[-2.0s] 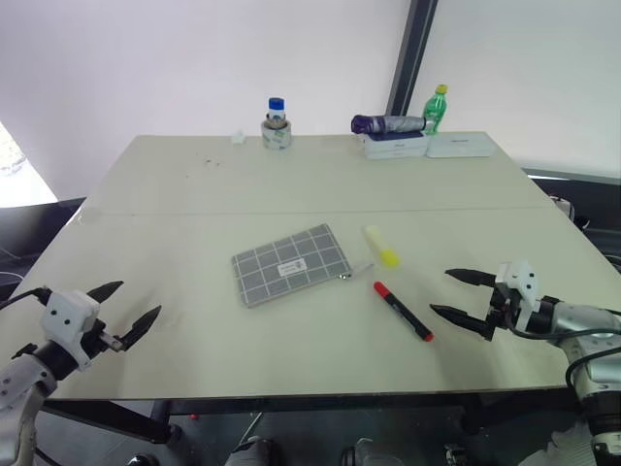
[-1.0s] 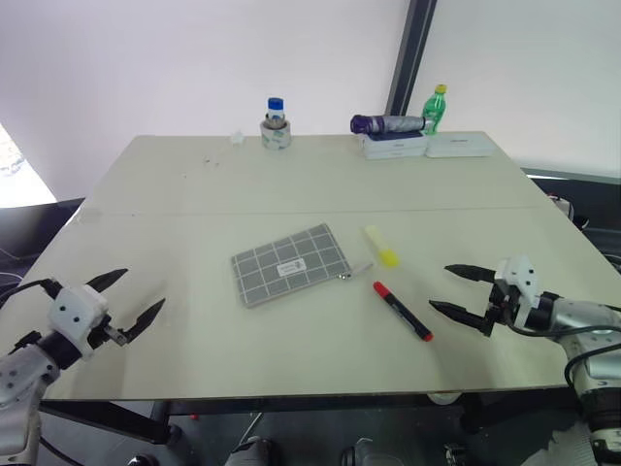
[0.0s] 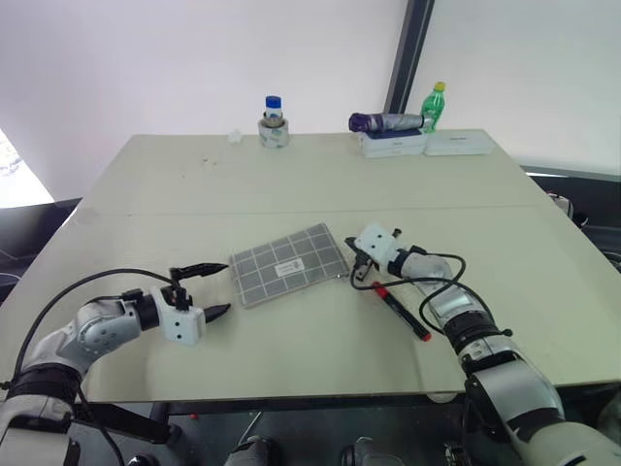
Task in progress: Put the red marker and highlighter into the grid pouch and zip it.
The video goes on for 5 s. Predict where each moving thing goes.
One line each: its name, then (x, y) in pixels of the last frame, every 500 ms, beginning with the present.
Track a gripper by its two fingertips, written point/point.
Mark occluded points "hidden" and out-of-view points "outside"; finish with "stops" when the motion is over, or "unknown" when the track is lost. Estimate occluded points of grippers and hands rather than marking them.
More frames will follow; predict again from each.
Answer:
gray grid zipper pouch: (290, 265) (286, 265) (286, 261) (283, 261) (278, 255) (277, 254) (275, 253) (279, 253) (288, 254) (296, 254) (298, 254)
left gripper: (229, 266)/(231, 305) (244, 263)/(241, 304) (252, 280)/(246, 288) (250, 281)/(244, 290) (246, 267)/(241, 277) (244, 266)/(240, 277) (240, 267)/(237, 279) (245, 271)/(243, 283) (255, 272)/(252, 283) (264, 273)/(261, 284) (267, 273)/(265, 284)
right gripper: (345, 240)/(353, 266) (335, 245)/(343, 266) (335, 247)/(343, 268) (336, 221)/(321, 253) (336, 244)/(320, 279) (335, 248)/(319, 277) (336, 256)/(327, 270) (323, 265)/(318, 269) (304, 277)/(299, 282) (285, 288)/(281, 294) (285, 277)/(278, 306)

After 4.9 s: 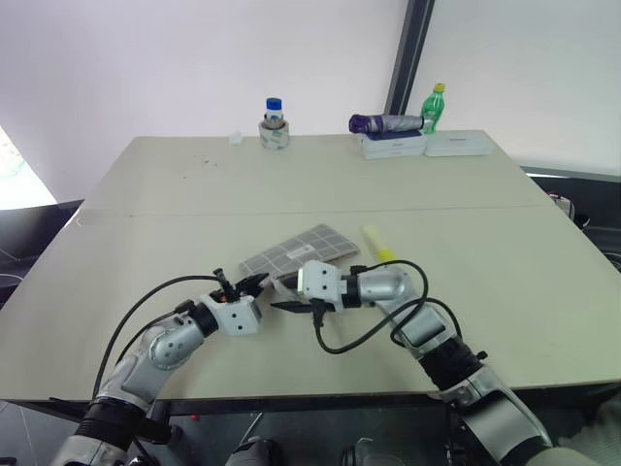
gray grid zipper pouch: (300, 254) (290, 251) (278, 251) (278, 251) (283, 249) (283, 249) (285, 247) (288, 246) (298, 256) (301, 257) (303, 261)
yellow highlighter: (381, 247) (381, 247) (381, 247) (381, 247) (381, 247) (378, 244) (364, 256) (350, 268) (340, 271) (312, 274) (311, 270)
left gripper: (269, 274)/(267, 284) (258, 269)/(256, 281) (244, 267)/(243, 279) (244, 268)/(243, 279) (249, 263)/(247, 276) (250, 264)/(248, 276) (252, 261)/(250, 273) (254, 257)/(252, 270) (266, 272)/(263, 283) (272, 276)/(268, 286) (272, 276)/(268, 287)
right gripper: (278, 281)/(270, 305) (315, 262)/(310, 309) (397, 254)/(367, 282) (405, 250)/(369, 273) (389, 230)/(364, 246) (381, 231)/(368, 244) (368, 248)/(359, 261) (355, 263)/(346, 278) (341, 263)/(334, 280) (311, 263)/(308, 282) (315, 251)/(311, 289)

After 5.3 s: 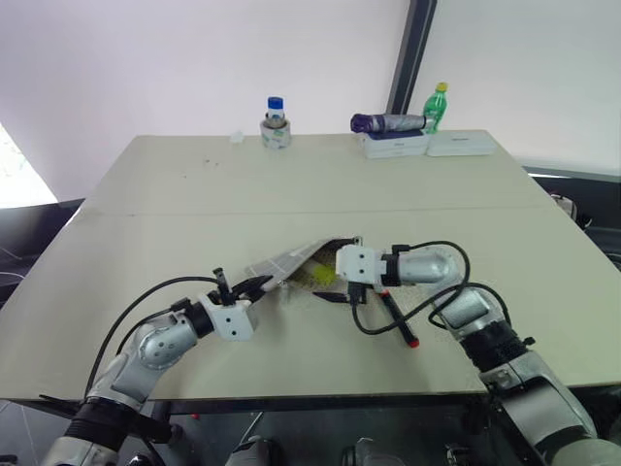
gray grid zipper pouch: (305, 263) (306, 262) (303, 262) (303, 262) (305, 262) (306, 262) (311, 263) (315, 262) (321, 264) (326, 266) (329, 268)
yellow highlighter: (310, 268) (309, 266) (306, 265) (308, 265) (310, 264) (312, 264) hidden (322, 265) (328, 266) (335, 267) (339, 267)
red and black marker: (396, 314) (396, 314) (396, 314) (392, 303) (361, 288) (337, 282) (316, 273) hidden hidden hidden hidden
left gripper: (273, 276)/(269, 287) (269, 276)/(265, 288) (267, 277)/(263, 288) (267, 277)/(264, 288) (269, 276)/(266, 288) (271, 275)/(268, 287) (279, 273)/(274, 284) (278, 274)/(274, 284) (284, 274)/(281, 285) (291, 275)/(286, 286) (293, 277)/(289, 288)
right gripper: (317, 244)/(312, 293) (369, 269)/(348, 305) (409, 298)/(377, 321) (406, 300)/(381, 316) (368, 287)/(361, 297) (340, 277)/(336, 288) (313, 268)/(310, 278) (321, 245)/(314, 280) (320, 289)/(309, 331) (298, 301)/(289, 323) (294, 298)/(289, 303)

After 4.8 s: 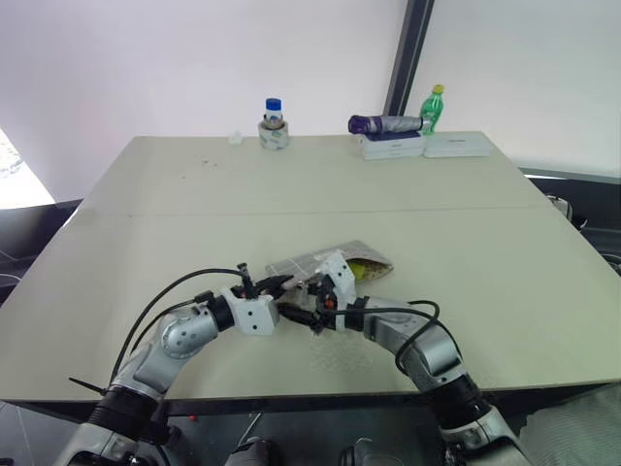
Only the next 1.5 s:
left gripper: (294, 276)/(289, 286) (292, 280)/(288, 290) (283, 281)/(279, 291) (215, 270)/(236, 303)
right gripper: (282, 301)/(277, 307) (310, 293)/(308, 298) (390, 281)/(388, 284) (405, 271)/(393, 297)

